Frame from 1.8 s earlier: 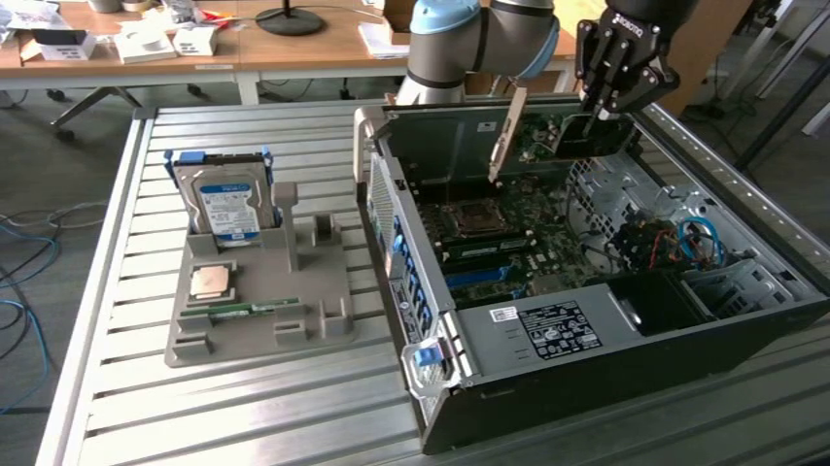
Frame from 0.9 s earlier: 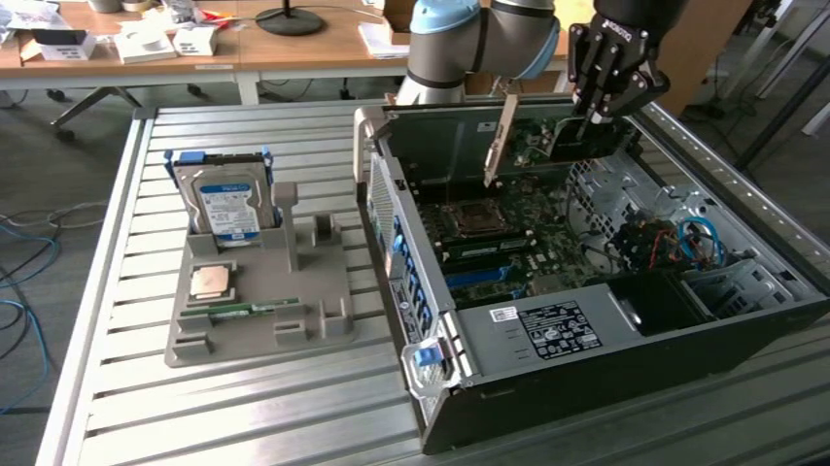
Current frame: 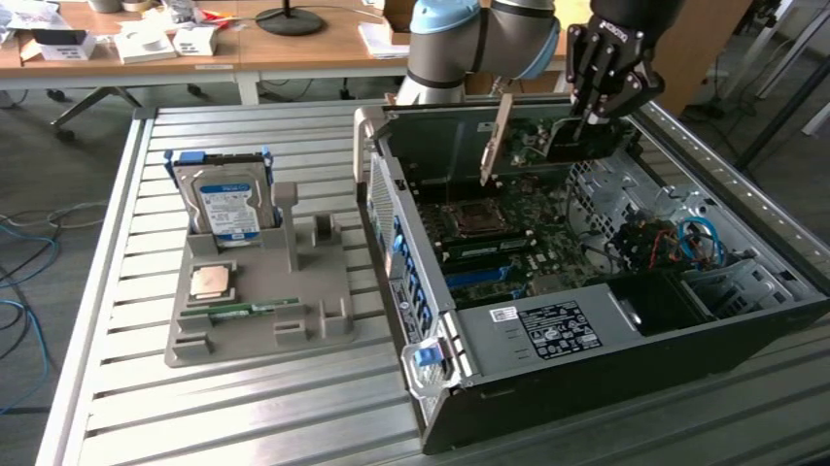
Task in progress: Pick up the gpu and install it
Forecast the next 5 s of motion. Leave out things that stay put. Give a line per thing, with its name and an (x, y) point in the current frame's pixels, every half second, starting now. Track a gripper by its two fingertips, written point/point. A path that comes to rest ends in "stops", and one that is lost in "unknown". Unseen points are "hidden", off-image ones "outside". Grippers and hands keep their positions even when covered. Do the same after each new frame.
green graphics card with metal bracket: (552, 141) (551, 142) (549, 143) (546, 146) (544, 148) (546, 150) (549, 155) (551, 158) (550, 161) (549, 164) (548, 168)
gripper: (574, 124)/(581, 133) (574, 124)/(581, 133) (572, 128)/(579, 137) (569, 131)/(576, 140) (567, 131)/(574, 140) (568, 132)/(574, 141) (572, 139)/(579, 148) (576, 143)/(583, 153) (576, 143)/(583, 153) (574, 146)/(580, 156) (572, 152)/(578, 162)

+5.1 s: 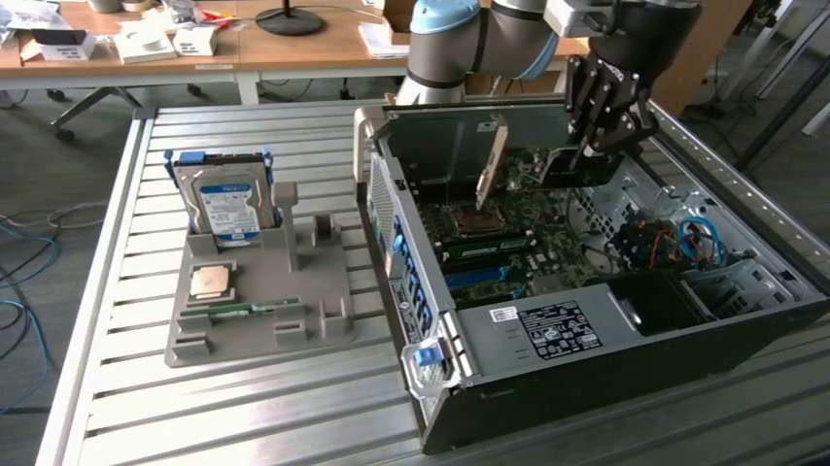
green graphics card with metal bracket: (547, 168) (545, 173) (543, 178) (541, 183) (540, 184) (539, 187) (538, 189) (536, 190) (535, 192) stops
gripper: (572, 153)/(578, 162) (569, 155)/(575, 165) (567, 162)/(573, 172) (565, 168)/(571, 178) (565, 169)/(571, 179) (562, 170)/(568, 181) (564, 174)/(570, 184) (562, 176)/(568, 186) (558, 178)/(564, 188) stops

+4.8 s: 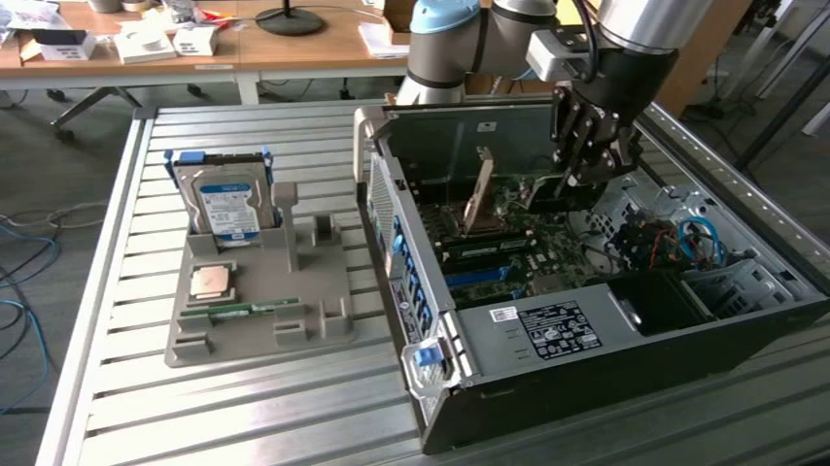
green graphics card with metal bracket: (532, 194) (529, 197) (526, 200) (523, 202) (520, 205) (518, 208) (517, 212) (516, 214) stops
gripper: (557, 179)/(563, 190) (556, 181)/(562, 191) (552, 182)/(558, 192) (546, 185)/(552, 195) (544, 188)/(550, 199) (544, 189)/(550, 199) (541, 194)/(547, 205) (539, 200)/(545, 210) stops

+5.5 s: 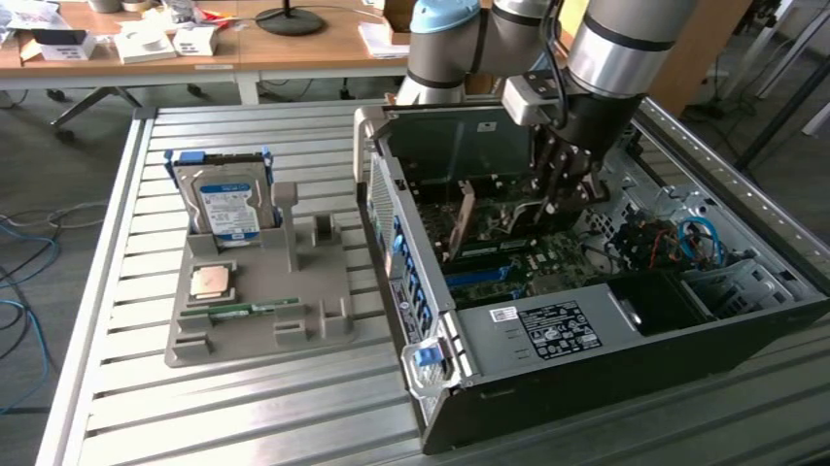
green graphics card with metal bracket: (514, 221) (512, 224) (510, 226) (507, 228) (505, 230) (502, 232) (500, 234) (498, 236) (496, 238) stops
gripper: (536, 205)/(542, 215) (534, 208)/(540, 218) (534, 209)/(540, 219) (528, 210)/(534, 220) (526, 214)/(532, 224) (525, 216)/(531, 226) (523, 216)/(528, 227) (520, 219)/(525, 229) (518, 224)/(523, 234) stops

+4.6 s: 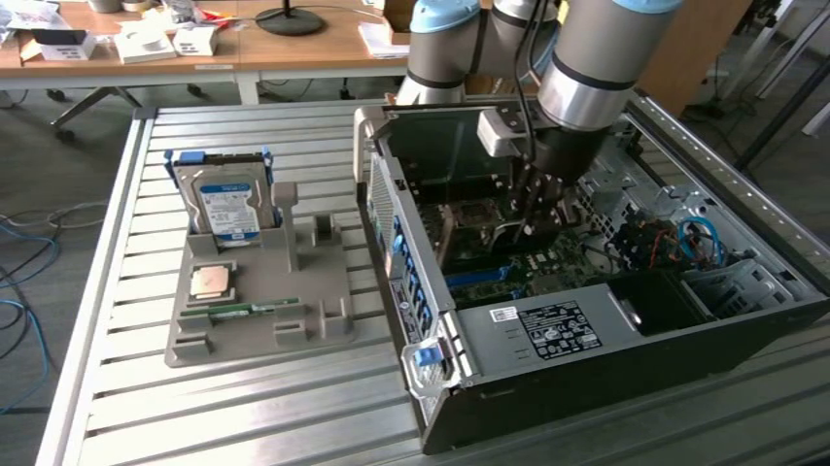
green graphics card with metal bracket: (494, 239) (492, 242) (492, 243) (491, 244) (489, 247) (486, 248) (484, 249) (482, 250) stops
gripper: (516, 224)/(521, 235) (512, 226)/(518, 236) (513, 227)/(518, 238) (512, 230)/(517, 240) (510, 234)/(515, 244) (509, 234)/(515, 244) (504, 235)/(510, 245) stops

